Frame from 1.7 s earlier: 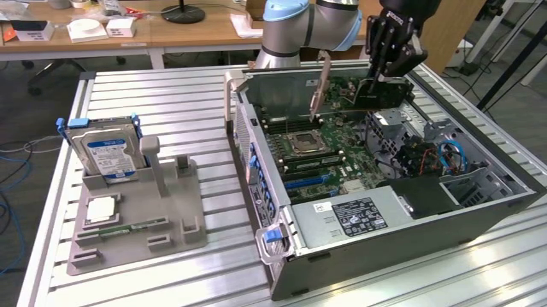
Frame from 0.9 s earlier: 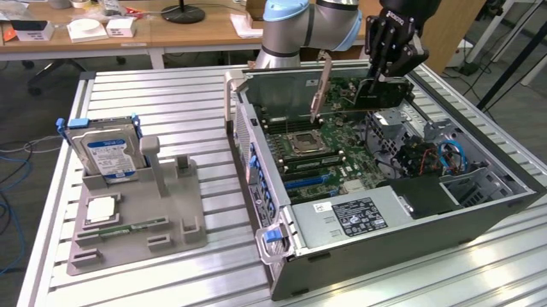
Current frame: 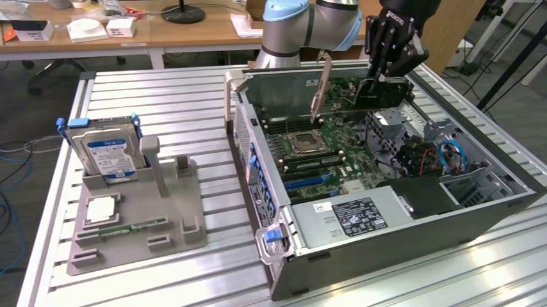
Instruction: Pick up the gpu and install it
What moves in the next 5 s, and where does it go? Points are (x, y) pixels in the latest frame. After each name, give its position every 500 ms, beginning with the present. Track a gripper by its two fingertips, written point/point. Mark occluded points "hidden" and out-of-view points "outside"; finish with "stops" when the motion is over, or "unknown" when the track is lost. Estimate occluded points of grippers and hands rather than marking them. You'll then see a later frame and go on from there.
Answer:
green graphics card with black heatsink: (362, 94) (360, 95) (360, 97) (359, 99) (358, 101) (357, 102) (356, 104) (356, 105) (355, 108) (353, 112) (349, 118)
gripper: (370, 88)/(374, 93) (369, 89)/(374, 94) (368, 92)/(372, 97) (367, 94)/(371, 100) (366, 96)/(371, 102) (366, 97)/(370, 102) (366, 97)/(371, 103) (367, 99)/(371, 104) (365, 101)/(370, 107) (364, 104)/(368, 110) (358, 112)/(362, 118)

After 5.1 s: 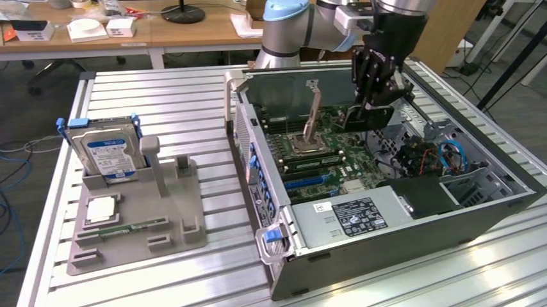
green graphics card with black heatsink: (349, 119) (346, 123) (343, 126) (340, 129) (338, 132) (335, 134) (334, 136) (332, 138) (331, 139) stops
gripper: (358, 113)/(362, 119) (355, 116)/(359, 122) (352, 120)/(356, 126) (349, 123)/(353, 129) (347, 125)/(351, 131) (345, 128)/(349, 134) (342, 130)/(346, 136) (340, 133)/(344, 139) stops

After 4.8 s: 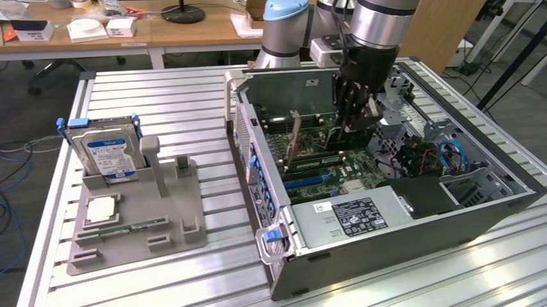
green graphics card with black heatsink: (329, 142) (327, 143) (325, 146) (323, 149) (320, 152) (317, 154) (315, 157) (311, 160) (309, 162) (307, 165) (305, 167)
gripper: (339, 134)/(342, 140) (337, 136)/(341, 142) (336, 138)/(340, 144) (334, 141)/(337, 148) (331, 145)/(334, 151) (328, 148)/(331, 154) (324, 151)/(328, 157) (321, 154)/(325, 160) (318, 156)/(322, 163) (316, 159)/(319, 165) (314, 161)/(317, 167)

